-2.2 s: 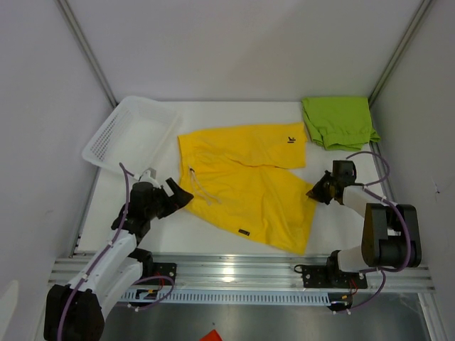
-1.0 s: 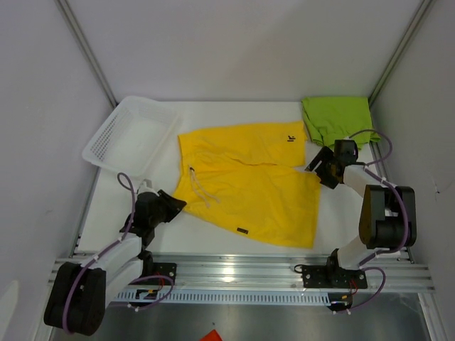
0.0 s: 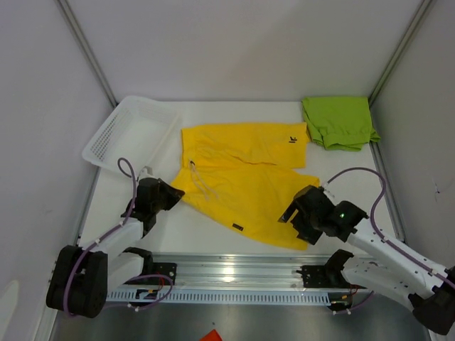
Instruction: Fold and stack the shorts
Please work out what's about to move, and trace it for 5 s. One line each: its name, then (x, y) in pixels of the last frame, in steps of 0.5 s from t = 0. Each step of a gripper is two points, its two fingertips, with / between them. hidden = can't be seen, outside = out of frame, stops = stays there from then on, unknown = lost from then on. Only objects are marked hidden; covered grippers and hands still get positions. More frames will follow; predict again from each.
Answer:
yellow shorts: (250, 179) (250, 179) (249, 179) (247, 178) (243, 180) (240, 169) (242, 168) (241, 163) (240, 156) stops
robot's left gripper: (182, 193)/(182, 192) (181, 193)/(181, 193) (180, 194)/(181, 194) (179, 197)/(179, 196) (179, 202)/(179, 201) (174, 196)/(174, 196) (170, 175)/(170, 175) (171, 163)/(171, 163) (171, 149)/(171, 148) (175, 146)/(175, 146) (168, 141)/(182, 125)
robot's right gripper: (280, 220)/(297, 234) (284, 235)/(298, 251) (292, 240)/(299, 249) (296, 240)/(296, 240) (291, 221)/(291, 221) (314, 184)/(314, 184) (307, 154)/(307, 154) (300, 132)/(300, 132) (297, 117)/(297, 117) (294, 125)/(294, 125) (286, 115)/(304, 126)

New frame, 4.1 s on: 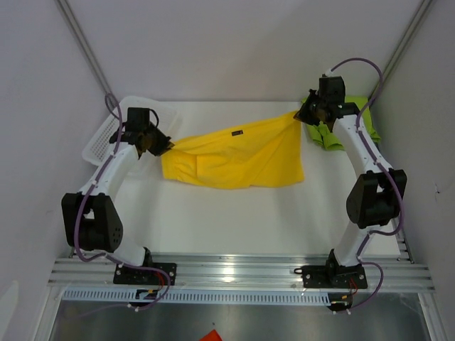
yellow shorts: (240, 156) (239, 157) (237, 159) (236, 160) (236, 161) (250, 170) (269, 178) (272, 179) (272, 183) (271, 189) (269, 194)
robot's left gripper: (172, 146)/(172, 146) (176, 145)/(176, 145) (168, 140)/(182, 123) (166, 162)/(182, 148) (165, 183)/(183, 170) (164, 181)/(181, 168) (176, 179)/(192, 168) (187, 176)/(201, 167) (188, 181)/(202, 173) (193, 197)/(206, 190) (199, 195)/(211, 187)
robot's right gripper: (296, 117)/(296, 117) (293, 125)/(293, 125) (286, 114)/(304, 125) (265, 133)/(282, 140) (252, 155)/(268, 160) (279, 183)/(298, 185) (271, 156)/(292, 159) (229, 161)/(234, 162) (222, 175)/(226, 175) (224, 191)/(228, 191) (221, 200)/(225, 200)

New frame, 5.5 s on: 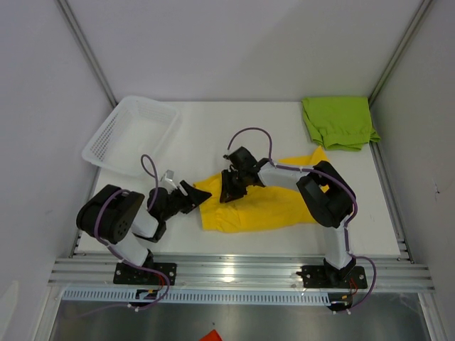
yellow shorts: (268, 194) (265, 195) (247, 186) (241, 188) (232, 195) (222, 202) (219, 200) (215, 197) (205, 195) (196, 198) (198, 204)
robot's left gripper: (203, 199)/(211, 193) (205, 195)/(205, 195) (189, 174)/(189, 174) (184, 177)/(184, 177) (181, 172)/(181, 172) (180, 165)/(180, 165) (175, 166)/(175, 166) (170, 163)/(170, 163) (165, 162)/(165, 162) (167, 163)/(167, 163) (191, 175)/(191, 175)
robot's right gripper: (221, 202)/(225, 201) (217, 201)/(219, 201) (220, 182)/(228, 182) (241, 198)/(244, 197) (214, 210)/(214, 210) (205, 212)/(205, 212) (218, 198)/(218, 198) (267, 204)/(267, 204) (255, 213)/(255, 213) (230, 218)/(230, 218) (226, 217)/(226, 217)

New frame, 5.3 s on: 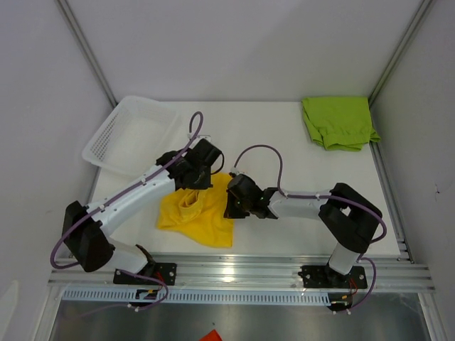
yellow shorts: (199, 205) (207, 205) (211, 204) (212, 203) (212, 203) (211, 204) (214, 204) (216, 205) (216, 205) (216, 205) (220, 205)
robot's left gripper: (203, 184)/(203, 184) (209, 189)/(209, 189) (215, 190)/(215, 190) (214, 190)/(214, 190) (209, 176)/(209, 176) (221, 184)/(221, 184) (230, 197)/(236, 196) (236, 188)/(257, 185) (223, 201)/(242, 200) (228, 217)/(245, 222) (240, 227)/(256, 234)
robot's right gripper: (225, 216)/(225, 216) (233, 219)/(233, 219) (251, 213)/(251, 213) (244, 205)/(244, 205) (236, 207)/(236, 207) (234, 208)/(234, 208) (239, 211)/(239, 211) (251, 212)/(257, 214) (254, 197)/(262, 199) (237, 177)/(240, 178) (234, 191)/(236, 193)

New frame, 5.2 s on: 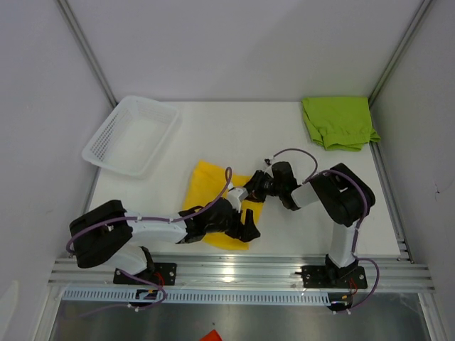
yellow shorts: (221, 205) (222, 202) (226, 198) (226, 198) (226, 198) (226, 198) (226, 198) (228, 193) (231, 183) stops
robot's left gripper: (245, 227)/(259, 234) (243, 222)/(258, 230) (225, 197)/(241, 203) (225, 202)/(242, 206) (225, 205)/(242, 209) (226, 204)/(244, 208) (224, 210)/(241, 214) (227, 211)/(242, 213) (225, 196)/(241, 198) (220, 184)/(238, 184) (219, 190)/(237, 191)
robot's right gripper: (235, 194)/(237, 195) (228, 179)/(237, 186) (242, 170)/(256, 175) (262, 207)/(277, 214) (261, 215)/(274, 226) (252, 216)/(263, 227) (247, 210)/(257, 223) (251, 205)/(253, 207) (248, 188)/(259, 199) (250, 184)/(261, 196) (246, 178)/(254, 190)

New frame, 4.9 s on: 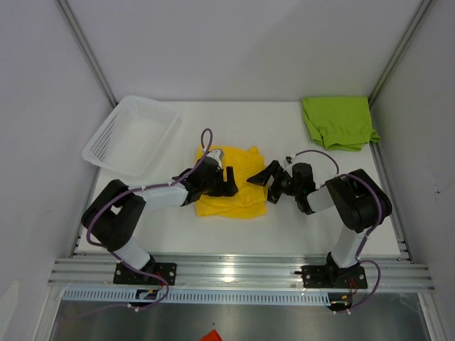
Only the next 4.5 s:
yellow shorts: (232, 182) (228, 180) (236, 170) (259, 151) (277, 129) (294, 112) (314, 108) (327, 103) (331, 107) (333, 118)
robot's left gripper: (219, 189)/(237, 190) (220, 190)/(237, 192) (219, 190)/(237, 192) (219, 191)/(236, 194) (216, 198)/(234, 202) (218, 194)/(237, 199) (221, 194)/(240, 198) (223, 191)/(242, 196) (225, 192)/(244, 196) (228, 194)/(246, 199)
robot's right gripper: (248, 180)/(256, 192) (244, 175)/(250, 183) (254, 173)/(257, 175) (281, 147)/(285, 149) (292, 125)/(295, 126) (313, 106)/(316, 107) (330, 98)/(333, 100) (343, 87)/(344, 89) (359, 99)/(360, 101) (354, 132)/(356, 135)

